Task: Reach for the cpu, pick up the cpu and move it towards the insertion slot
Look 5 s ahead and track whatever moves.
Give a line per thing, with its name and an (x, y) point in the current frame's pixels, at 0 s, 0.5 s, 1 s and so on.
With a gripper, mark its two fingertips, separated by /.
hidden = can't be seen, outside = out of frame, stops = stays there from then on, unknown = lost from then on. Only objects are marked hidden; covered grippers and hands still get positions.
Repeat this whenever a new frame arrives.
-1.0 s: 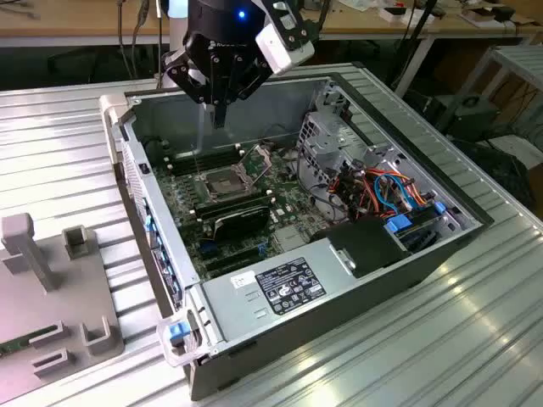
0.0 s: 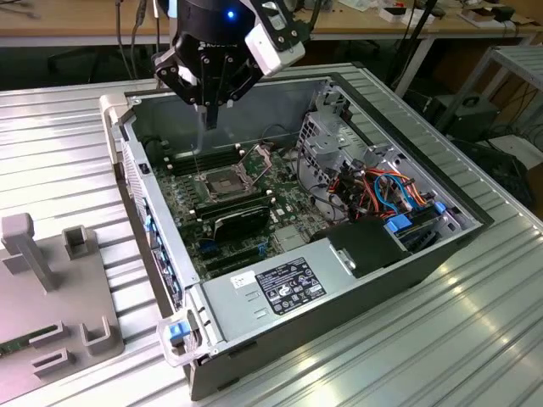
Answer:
gripper: (208, 123)/(208, 124) (203, 124)/(203, 124) (198, 125)/(197, 125) (193, 126)/(193, 126) (188, 127)/(188, 127) (185, 128)/(184, 128) (182, 128)/(182, 128) (179, 129)/(178, 129) (175, 130)/(174, 130) (171, 131)/(170, 131) (167, 131)/(166, 131)

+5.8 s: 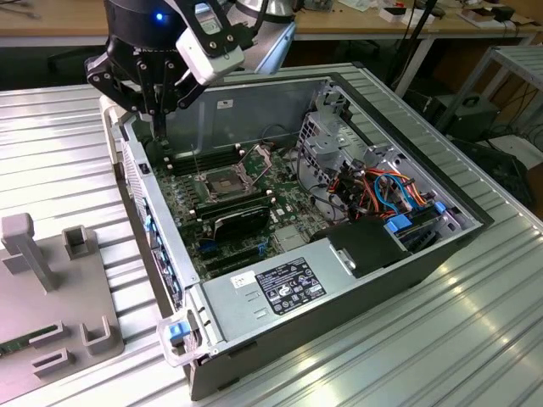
gripper: (161, 133)/(160, 133) (155, 134)/(155, 134) (152, 134)/(152, 134) (149, 135)/(149, 135) (146, 136)/(145, 136) (141, 137)/(140, 137) (137, 138)/(136, 138) (133, 138)/(132, 138) (129, 139)/(128, 139) (125, 140)/(124, 140) (120, 141)/(120, 141)

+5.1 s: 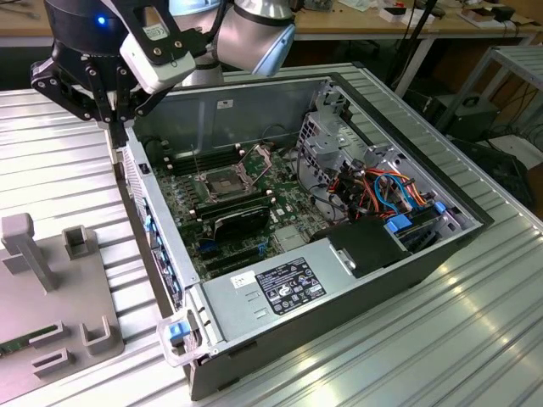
gripper: (119, 141)/(118, 141) (115, 142)/(114, 142) (109, 143)/(109, 143) (105, 144)/(105, 144) (99, 145)/(98, 146) (95, 146)/(94, 146) (91, 147)/(91, 147) (86, 148)/(86, 148) (80, 150)/(79, 150) (74, 151)/(74, 151) (69, 152)/(68, 152)

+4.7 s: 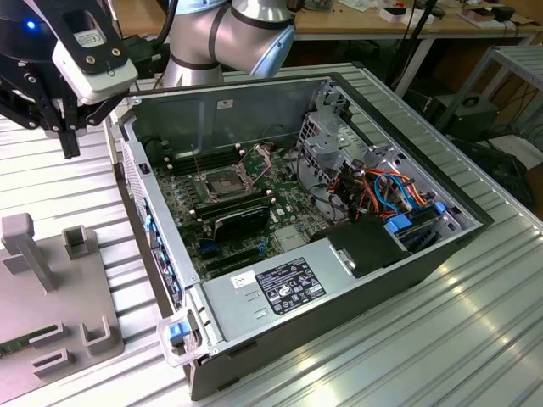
gripper: (72, 151)/(72, 151) (66, 152)/(66, 152) (60, 154)/(60, 154) (57, 154)/(56, 154) (53, 155)/(52, 155) (48, 156)/(47, 156) (44, 157)/(43, 157) (40, 158)/(39, 158) (35, 159)/(34, 159) (30, 160)/(29, 160) (25, 161)/(24, 161)

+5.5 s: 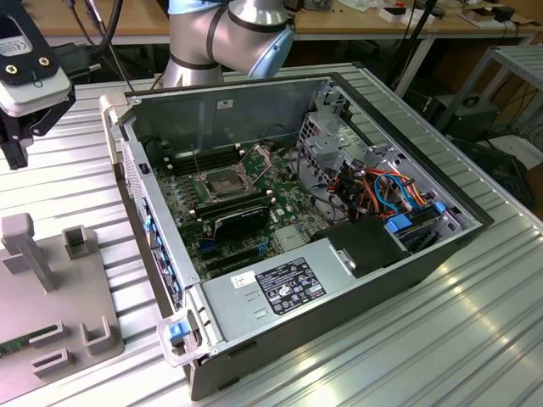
gripper: (20, 162)/(20, 162) (16, 163)/(15, 163) (10, 164)/(9, 164) (6, 165)/(5, 165) (1, 166)/(0, 166) outside outside outside outside outside outside

